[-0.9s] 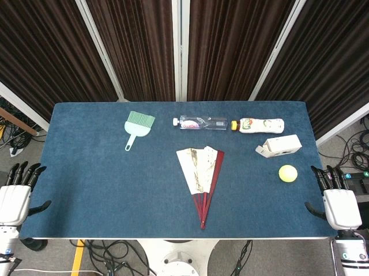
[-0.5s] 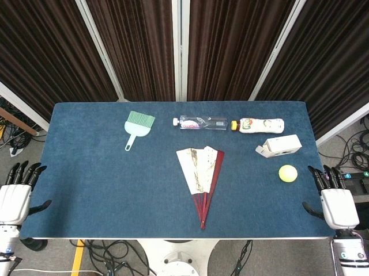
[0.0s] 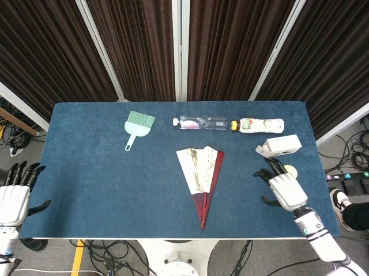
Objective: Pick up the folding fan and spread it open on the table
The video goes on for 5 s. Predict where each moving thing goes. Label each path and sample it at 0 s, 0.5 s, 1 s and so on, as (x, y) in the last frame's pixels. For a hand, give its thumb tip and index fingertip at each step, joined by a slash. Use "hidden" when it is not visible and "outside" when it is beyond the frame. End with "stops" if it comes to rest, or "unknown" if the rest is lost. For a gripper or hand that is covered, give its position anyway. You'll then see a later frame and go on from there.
folding paper fan with red ribs: (202, 175) (202, 175) (201, 175) (197, 172) (191, 165) (184, 151) (175, 141) (172, 138) (175, 138) (183, 142) (180, 148)
left robot hand: (51, 201)/(46, 166) (50, 201)/(45, 166) (51, 200)/(46, 165) (61, 195)/(57, 160) (90, 184)/(89, 147) (132, 176)/(137, 137) (159, 168)/(159, 133) (158, 156)/(152, 134) (142, 150)/(137, 136) (130, 153)/(129, 138) (129, 159)/(131, 142)
right robot hand: (262, 198)/(254, 175) (233, 191)/(226, 173) (213, 186)/(206, 172) (204, 181)/(196, 171) (195, 167)/(188, 158) (188, 148)/(181, 139) (178, 138)/(171, 127) (176, 133)/(170, 122) (189, 137)/(183, 127) (212, 152)/(204, 142) (220, 165)/(213, 155)

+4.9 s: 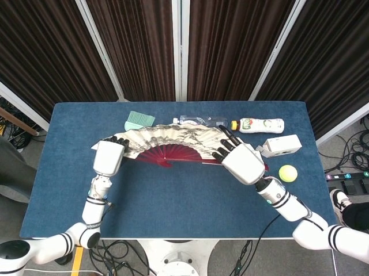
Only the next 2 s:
folding paper fan with red ribs: (179, 145) (185, 157) (186, 165) stops
left robot hand: (127, 158)/(129, 141) (134, 166)/(140, 147) (137, 175)/(146, 149) (133, 182)/(143, 151) (98, 177)/(97, 138)
right robot hand: (219, 163)/(213, 154) (225, 172)/(214, 156) (235, 182)/(225, 160) (252, 188)/(239, 156) (284, 188)/(280, 150)

